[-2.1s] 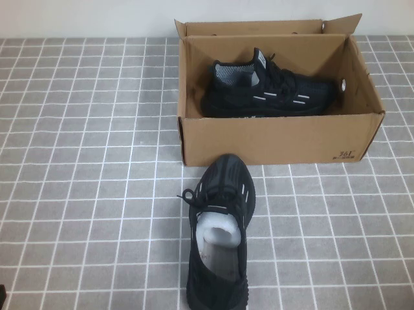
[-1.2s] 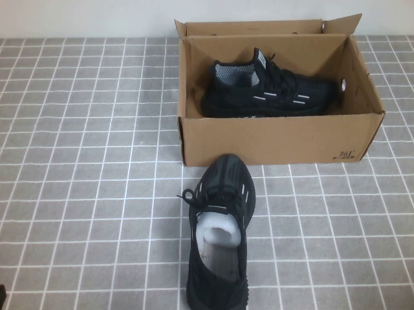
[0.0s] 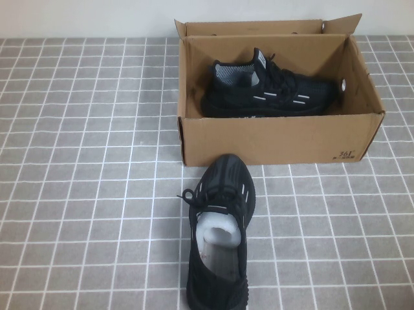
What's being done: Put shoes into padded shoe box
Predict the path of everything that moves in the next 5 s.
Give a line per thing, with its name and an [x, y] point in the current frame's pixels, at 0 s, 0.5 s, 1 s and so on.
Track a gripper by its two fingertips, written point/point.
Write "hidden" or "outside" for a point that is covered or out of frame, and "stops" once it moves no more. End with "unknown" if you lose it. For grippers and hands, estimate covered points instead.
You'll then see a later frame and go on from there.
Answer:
black sneaker with white stuffing: [221, 234] [221, 234] [221, 234] [221, 234] [221, 234] [221, 234] [221, 234] [221, 234] [221, 234] [233, 224] [282, 163]
robot's left gripper: outside outside outside outside outside [102, 137]/[102, 137] [206, 153]/[208, 157] [226, 201]/[233, 230] [231, 206]/[234, 219] [236, 206]/[237, 207] [283, 96]/[283, 96]

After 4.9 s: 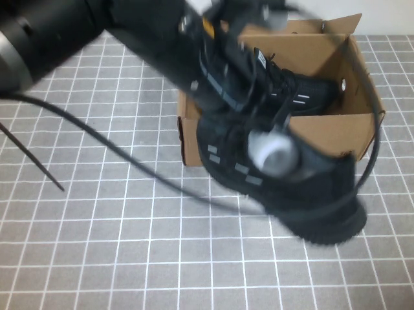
black sneaker with white stuffing: [281, 176] [283, 110] [285, 45] [278, 79] [272, 93] [267, 104] [264, 111] stops
robot's left gripper: [274, 125]/[274, 126] [308, 26]/[309, 26] [299, 0]/[300, 0] [298, 47]/[299, 47] [298, 58]/[298, 58] [296, 57]/[301, 55] [288, 59]/[301, 56] [221, 66]/[222, 67] [149, 112]/[149, 112] [35, 154]/[36, 154] [15, 146]/[15, 146]

